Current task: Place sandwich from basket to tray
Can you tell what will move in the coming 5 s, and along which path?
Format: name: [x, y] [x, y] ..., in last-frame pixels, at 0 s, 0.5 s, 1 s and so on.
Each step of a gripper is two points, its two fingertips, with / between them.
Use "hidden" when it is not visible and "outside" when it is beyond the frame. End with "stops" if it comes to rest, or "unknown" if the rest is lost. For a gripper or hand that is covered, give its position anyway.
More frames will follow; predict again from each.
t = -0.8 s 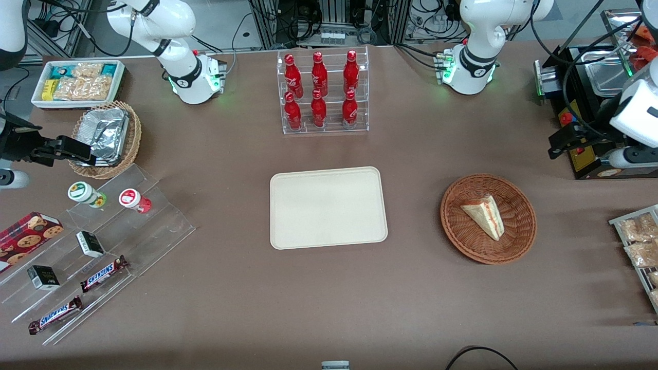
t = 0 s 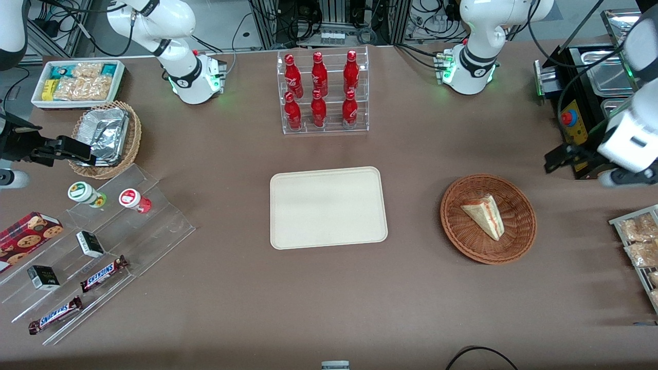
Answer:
triangular sandwich: [485, 216] [485, 216] [485, 216] [485, 216] [485, 216] [485, 216] [487, 216] [468, 211] [435, 205] [374, 205] [337, 205]
gripper: [548, 169]/[587, 165] [522, 198]/[552, 188] [498, 208]/[522, 194] [486, 218]/[508, 204] [478, 218]/[500, 205] [476, 217]/[496, 204] [481, 215]/[490, 209] [495, 203]/[501, 201] [433, 193]/[439, 192] [362, 191]/[368, 191] [331, 196]/[336, 196]

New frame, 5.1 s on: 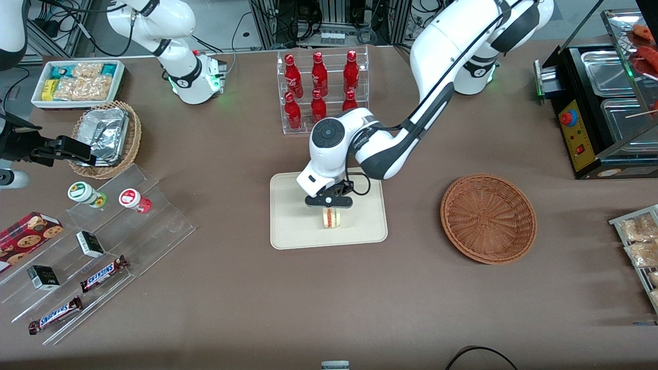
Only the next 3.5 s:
gripper: [328, 197]/[333, 197] [321, 196]/[326, 197] [313, 198]/[331, 199] [327, 199]/[358, 195] [389, 197]/[424, 185] [451, 174]/[490, 166] [507, 153]/[548, 150] [540, 145]/[583, 144]

